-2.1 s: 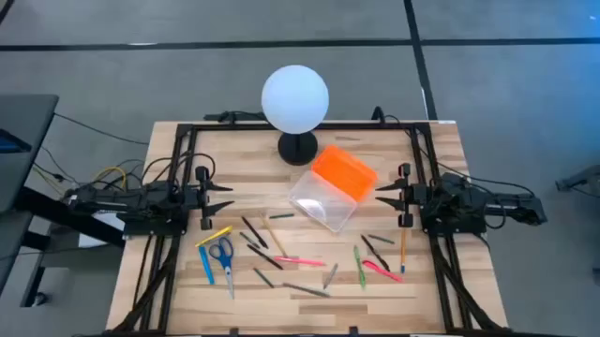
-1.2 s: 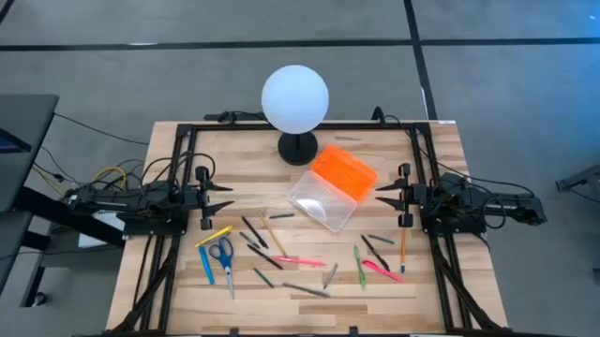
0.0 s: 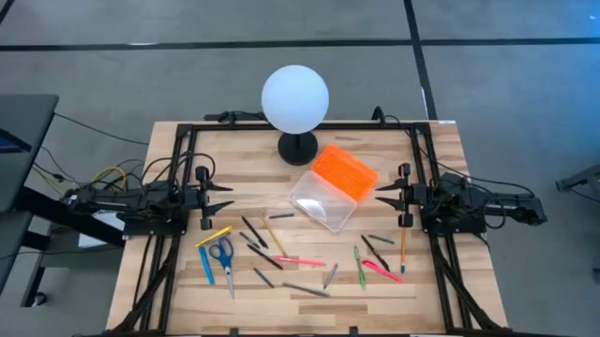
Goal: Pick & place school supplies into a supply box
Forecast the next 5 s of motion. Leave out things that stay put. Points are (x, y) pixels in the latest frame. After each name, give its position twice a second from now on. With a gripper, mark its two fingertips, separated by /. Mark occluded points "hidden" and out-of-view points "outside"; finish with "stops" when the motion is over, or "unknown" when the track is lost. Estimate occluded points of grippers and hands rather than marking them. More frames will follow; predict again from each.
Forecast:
robot's left gripper: (234, 190)/(235, 201) (234, 190)/(234, 201) (234, 191)/(234, 201) (229, 185)/(229, 195) (200, 178)/(199, 190) (206, 188)/(205, 200) (250, 196)/(247, 208) (257, 211)/(257, 222) (231, 227)/(234, 236) (212, 234)/(216, 243) (206, 234)/(211, 242)
robot's right gripper: (375, 197)/(375, 190) (376, 195)/(376, 188) (378, 193)/(377, 187) (388, 188)/(388, 181) (398, 186)/(397, 177) (383, 175)/(383, 166) (327, 190)/(327, 182) (321, 212)/(320, 205) (331, 242)/(328, 235) (335, 249)/(331, 242) (324, 249)/(321, 243)

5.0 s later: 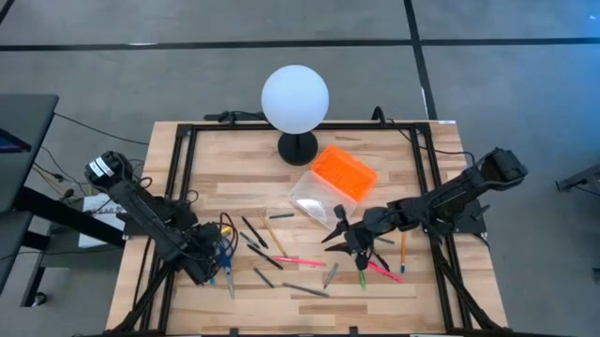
yellow pen: (214, 236) (214, 236) (214, 236) (216, 237) (216, 237) (217, 236) (217, 236) (218, 236) (218, 235) (220, 235) (228, 234)
robot's left gripper: (206, 234)/(211, 242) (207, 234)/(211, 242) (209, 233)/(214, 241) (213, 236)/(215, 239) (214, 236)/(216, 239) (218, 234)/(219, 236) (219, 232)/(221, 237) (220, 234)/(221, 235) (220, 233)/(221, 236) (223, 233)/(224, 235) (227, 232)/(228, 235)

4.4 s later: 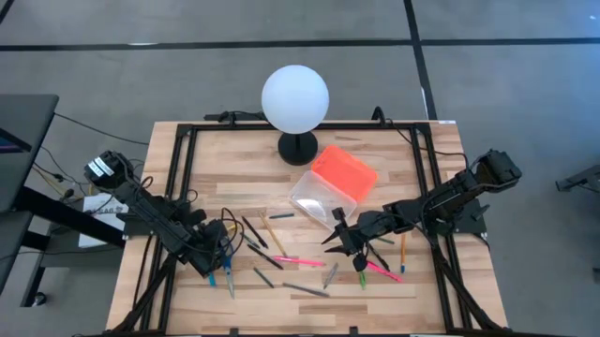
yellow pen: (218, 235) (226, 234) (234, 234) (234, 234) (234, 233) (244, 225) (257, 215) (285, 192) (312, 197) (320, 198) (321, 199)
robot's left gripper: (220, 233)/(221, 235) (226, 232)/(227, 234) (236, 229)/(238, 235) (234, 229)/(236, 236) (233, 228)/(234, 232) (237, 226)/(238, 228) (262, 206)/(263, 209) (291, 189)/(292, 191) (317, 195)/(317, 197) (322, 193)/(321, 198) (318, 186)/(318, 193)
robot's right gripper: (325, 251)/(322, 245) (325, 251)/(322, 245) (325, 251)/(322, 245) (325, 251)/(323, 245) (325, 251)/(323, 245) (325, 251)/(323, 245) (324, 248)/(322, 241) (331, 269)/(327, 263) (342, 278)/(339, 271) (343, 267)/(340, 260) (343, 255)/(342, 248)

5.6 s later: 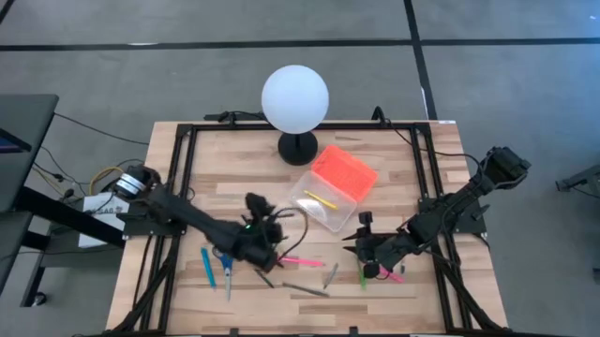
robot's left gripper: (275, 207)/(276, 215) (284, 261)/(283, 271) (267, 224)/(270, 233) (271, 231)/(273, 240) stops
robot's right gripper: (344, 247)/(343, 241) (346, 257)/(345, 250) (354, 250)/(354, 243) (369, 248)/(370, 241) (382, 244)/(383, 238) (385, 240)/(387, 235) (384, 241)/(385, 235) (385, 240)/(386, 237) (386, 240)/(386, 240) (389, 242)/(389, 242) (388, 236)/(388, 236)

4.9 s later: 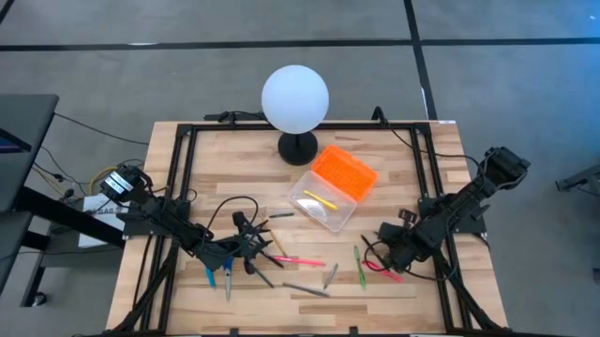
green crayon: (385, 236) (370, 232) (341, 203) (336, 198) hidden (331, 204) stops
robot's left gripper: (270, 231)/(272, 240) (270, 231)/(272, 240) (271, 231)/(273, 240) (271, 231)/(273, 241) (271, 231)/(273, 241) (274, 232)/(276, 242) (279, 227)/(280, 235) (284, 209)/(285, 216) stops
robot's right gripper: (389, 237)/(389, 237) (372, 233)/(372, 233) (337, 207)/(337, 207) (337, 199)/(337, 198) (334, 202)/(337, 198) (331, 220)/(332, 214) (349, 246)/(349, 240) (355, 263)/(354, 256) (359, 266)/(358, 260) stops

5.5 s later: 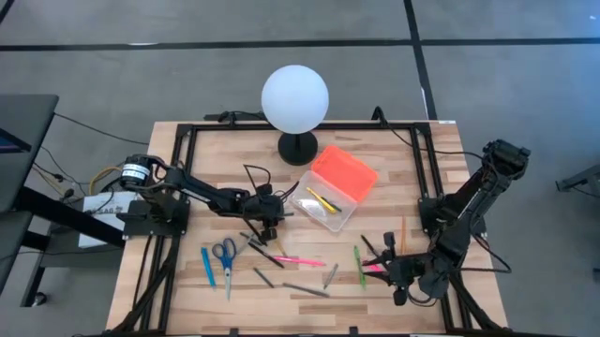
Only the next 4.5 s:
robot's left gripper: (280, 212)/(281, 219) (277, 211)/(278, 218) (275, 215)/(276, 216) (272, 220)/(273, 221) (263, 224)/(264, 225) (263, 221)/(264, 222) (267, 220)/(267, 221) (284, 222)/(284, 223) (312, 202)/(312, 203) (313, 197)/(312, 199)

